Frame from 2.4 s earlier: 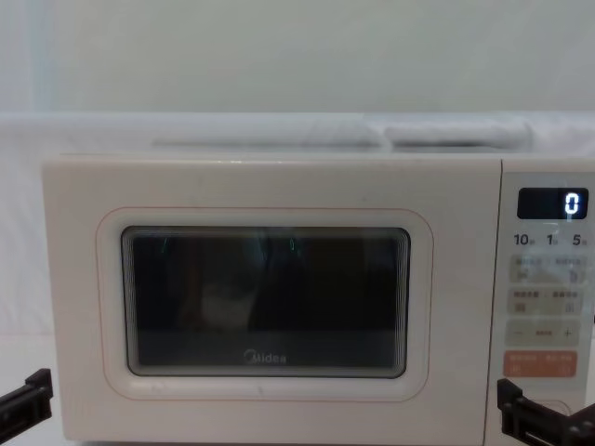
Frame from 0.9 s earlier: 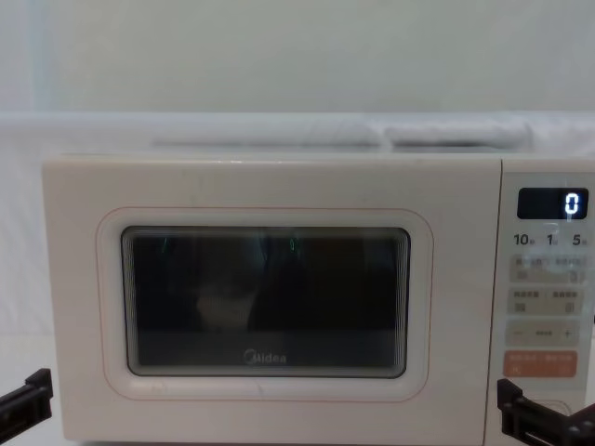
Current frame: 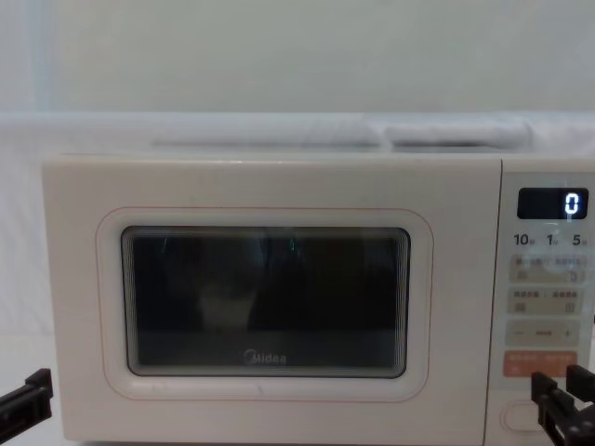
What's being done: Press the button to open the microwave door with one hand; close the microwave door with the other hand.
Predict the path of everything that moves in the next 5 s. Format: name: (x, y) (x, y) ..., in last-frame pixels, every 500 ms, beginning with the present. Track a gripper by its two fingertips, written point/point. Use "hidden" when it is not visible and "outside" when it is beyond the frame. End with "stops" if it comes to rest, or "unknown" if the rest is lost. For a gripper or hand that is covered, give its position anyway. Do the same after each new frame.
right gripper: (539, 384)/(575, 377) (556, 383)/(566, 382) (564, 389)/(574, 388) (561, 398)/(570, 396) (550, 407)/(559, 405) (539, 416)/(548, 414) (536, 417)/(546, 415) (536, 416)/(546, 414) (536, 415)/(545, 412) (533, 411)/(543, 409) (530, 410)/(540, 408)

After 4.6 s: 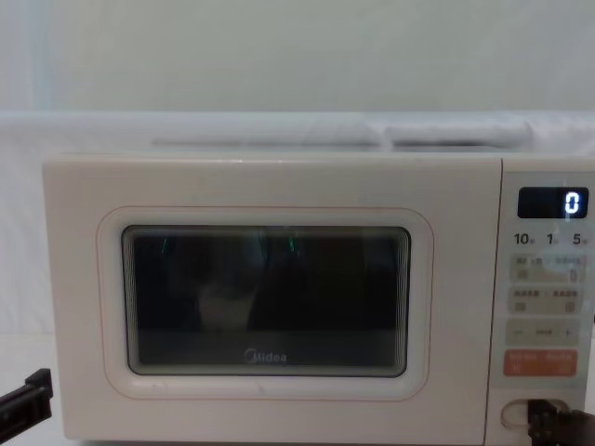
white microwave door with window: (272, 300) (272, 300) (254, 322) (78, 332) (37, 333) stops
right gripper: (533, 411)/(542, 408) (530, 410)/(539, 408) (536, 411)/(545, 409) (549, 421)/(559, 418) (567, 420)/(576, 417) (593, 418)/(593, 415) (585, 414)/(593, 412) (572, 415)/(579, 412) stops

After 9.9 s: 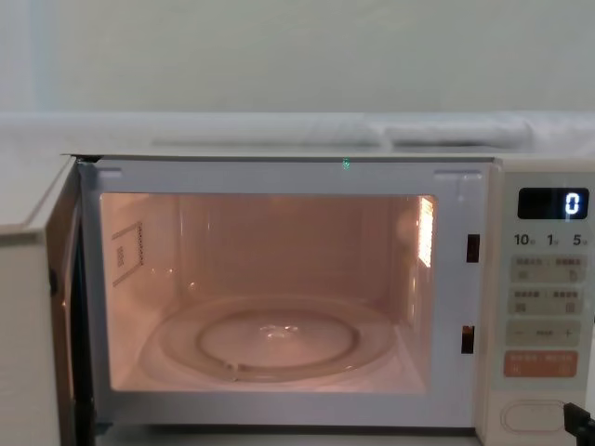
white microwave door with window: (37, 333) (37, 333) (158, 332) (245, 324) (275, 314) (277, 309) (277, 307) (277, 304) (276, 303) stops
left gripper: outside outside (108, 221)/(99, 216) (193, 214)/(183, 208) (270, 201)/(261, 196) (287, 198)/(277, 194) (289, 199)/(280, 195) (292, 197)/(283, 193) (295, 196)/(286, 193) (294, 198)/(284, 194) (288, 201)/(278, 197)

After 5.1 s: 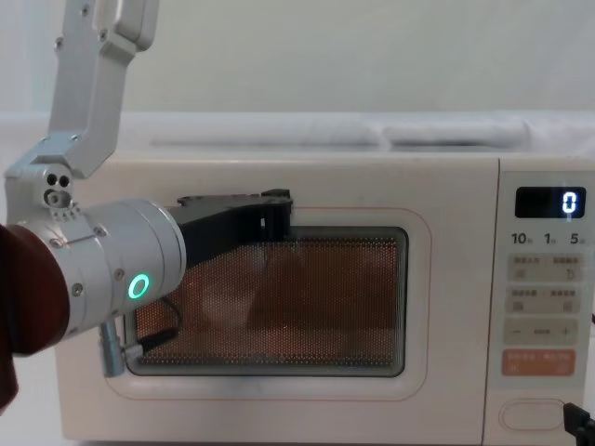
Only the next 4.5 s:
left gripper: (286, 202)/(277, 198) (289, 192)/(280, 189) (302, 193)/(289, 190) (243, 264)/(202, 258) (184, 334)/(114, 325) (125, 404)/(27, 392) stops

